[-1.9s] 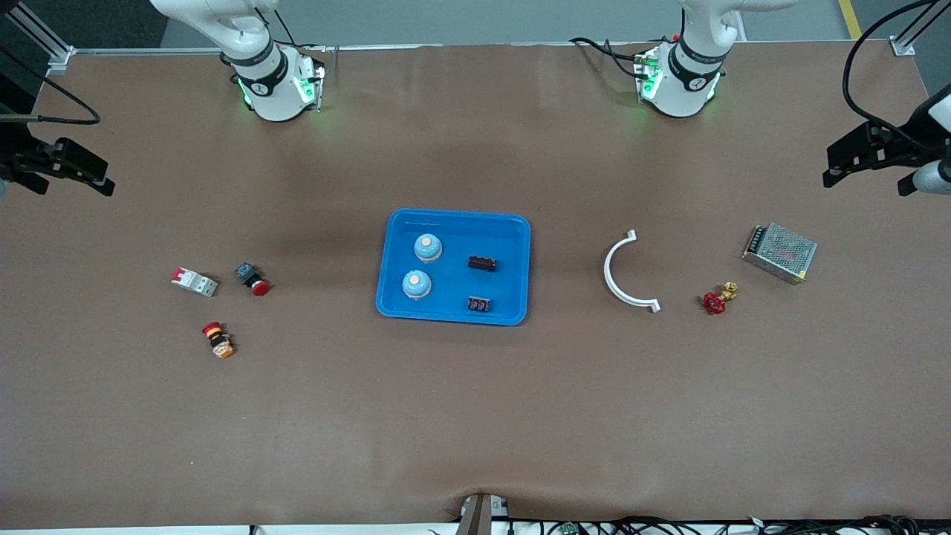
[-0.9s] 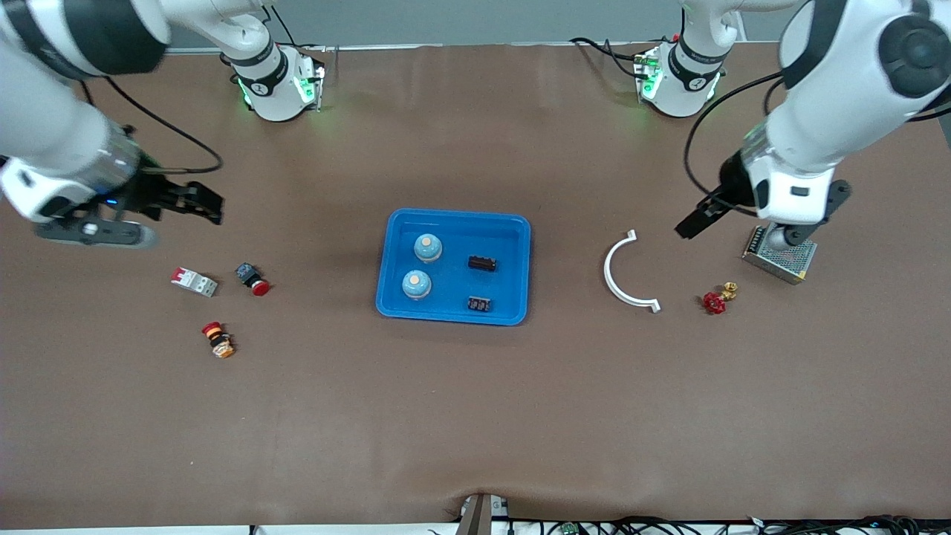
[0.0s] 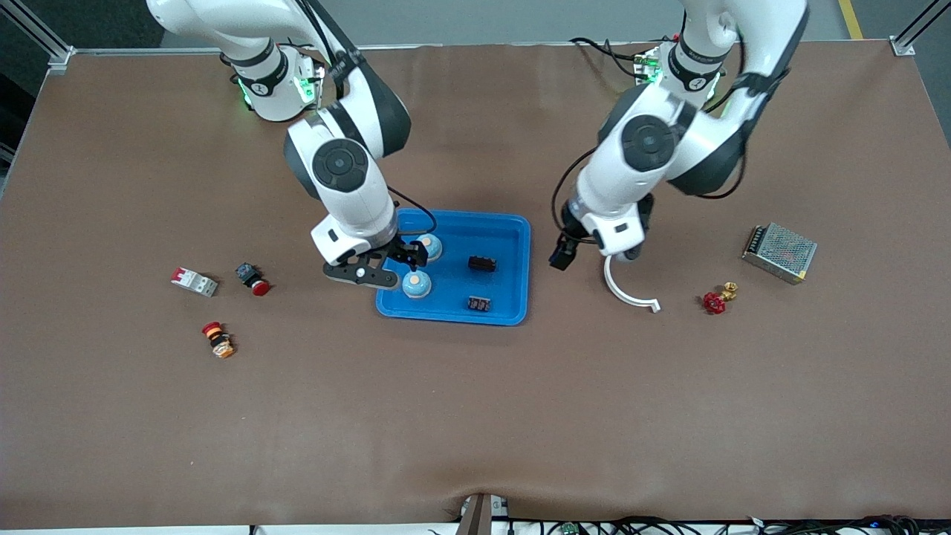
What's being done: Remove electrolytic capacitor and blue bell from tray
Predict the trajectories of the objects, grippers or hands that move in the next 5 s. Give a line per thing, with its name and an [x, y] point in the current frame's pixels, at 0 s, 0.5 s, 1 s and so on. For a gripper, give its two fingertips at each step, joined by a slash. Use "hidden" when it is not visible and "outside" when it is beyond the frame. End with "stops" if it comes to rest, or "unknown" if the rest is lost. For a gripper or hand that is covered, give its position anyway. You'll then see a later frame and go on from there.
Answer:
blue bell: [416, 284] [416, 284] [416, 284] [416, 284] [416, 284] [416, 284] [335, 294] [230, 315] [171, 341] stops
robot's left gripper: [555, 260]/[569, 221] [512, 275]/[521, 237] [493, 283]/[500, 246] [485, 282]/[492, 247] [483, 281]/[492, 248] [481, 273]/[485, 258] [493, 270]/[500, 259] [532, 250]/[545, 245] [562, 257]/[576, 254] [573, 266]/[586, 263] [568, 270]/[582, 267]
robot's right gripper: [370, 260]/[413, 267] [384, 276]/[424, 280] [389, 287]/[427, 288] [390, 288]/[429, 288] [395, 289]/[433, 289] [402, 290]/[428, 290] [357, 282]/[388, 278] [193, 324]/[223, 305] [158, 358]/[178, 332] [160, 364]/[175, 337] [167, 356]/[180, 331]

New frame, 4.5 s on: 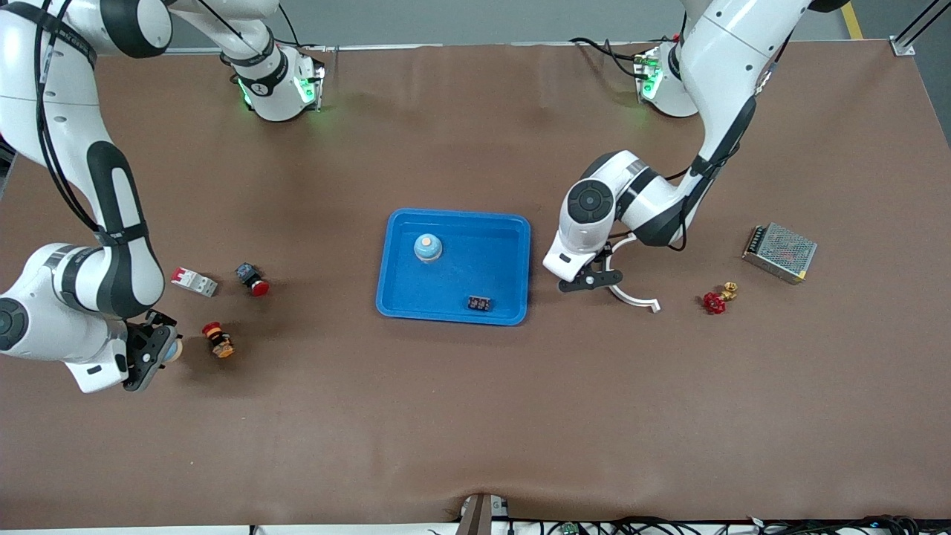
robot's left gripper: [573, 265]/[586, 263] [568, 270]/[582, 267] [559, 274]/[593, 263] [543, 283]/[569, 255] [524, 299]/[531, 261] [503, 307]/[506, 270] [493, 314]/[496, 278] [488, 317]/[492, 282] [484, 314]/[488, 282] [484, 305]/[486, 292] [486, 298]/[491, 286]
robot's right gripper: [160, 364]/[175, 337] [166, 356]/[179, 331] [166, 362]/[185, 326] [155, 336]/[186, 303] [219, 297]/[261, 277] [332, 260]/[378, 254] [388, 240]/[428, 238] [393, 245]/[432, 244] [406, 250]/[443, 249] [412, 249]/[448, 247] [417, 251]/[442, 250]

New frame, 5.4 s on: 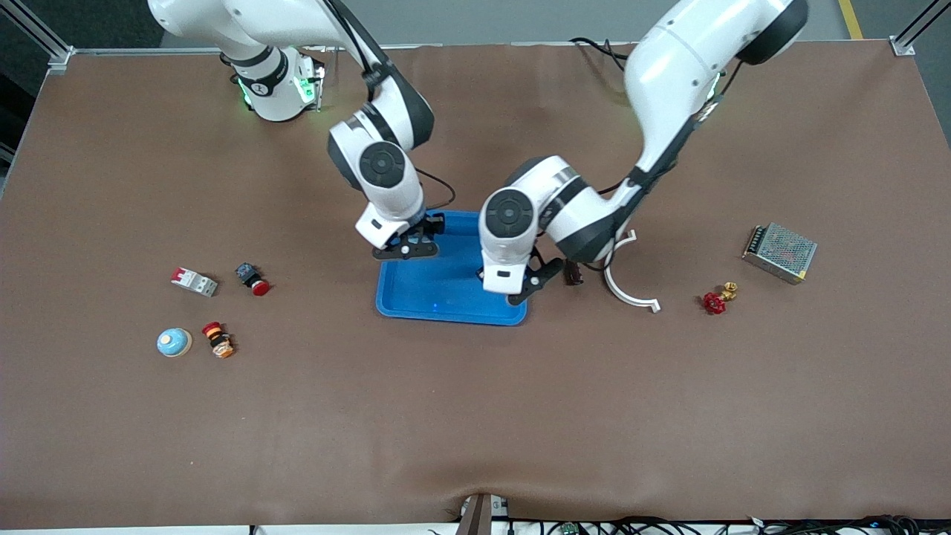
blue bell: hidden hidden [230, 224] [206, 233] [201, 245] [207, 249] stops
robot's left gripper: [503, 269]/[515, 260] [567, 248]/[582, 245] [619, 252]/[634, 252] [643, 261]/[658, 262] [653, 261]/[668, 262] [645, 258]/[659, 259] [641, 259]/[660, 260] [644, 267]/[683, 267] [683, 286]/[728, 280] [732, 278]/[784, 275] [791, 258]/[853, 260]
robot's right gripper: [401, 238]/[428, 235] [277, 230]/[307, 219] [200, 222]/[227, 208] [177, 236]/[203, 221] [187, 255]/[210, 240] [192, 259]/[214, 245] [195, 257]/[217, 243] [185, 259]/[218, 239] [171, 243]/[208, 223] [161, 218]/[209, 206] [113, 173]/[172, 165]

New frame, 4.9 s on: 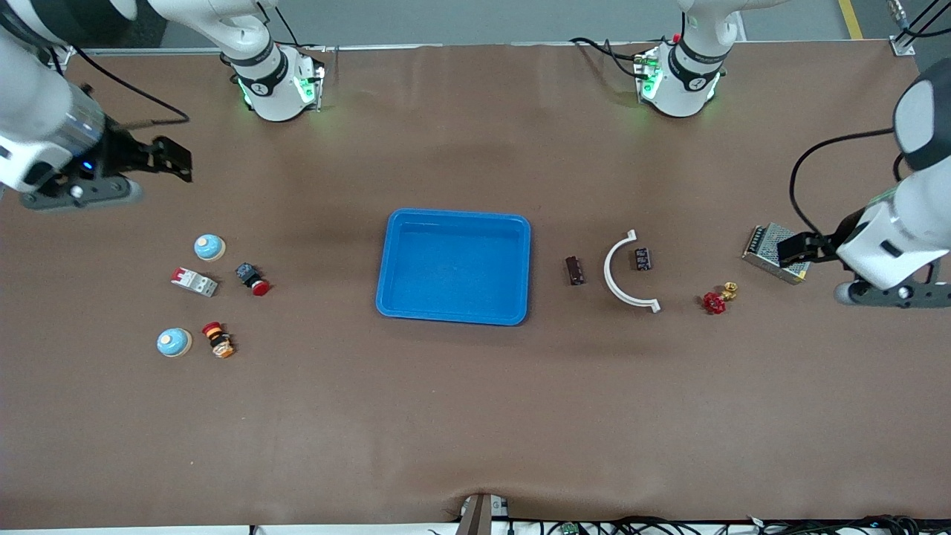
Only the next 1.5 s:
robot's left gripper: [782, 264]/[842, 266] [810, 208]/[880, 212] [799, 168]/[871, 175] [793, 165]/[864, 173]
robot's right gripper: [132, 186]/[189, 177] [44, 148]/[108, 145] [32, 175]/[95, 175] [35, 177]/[97, 178]

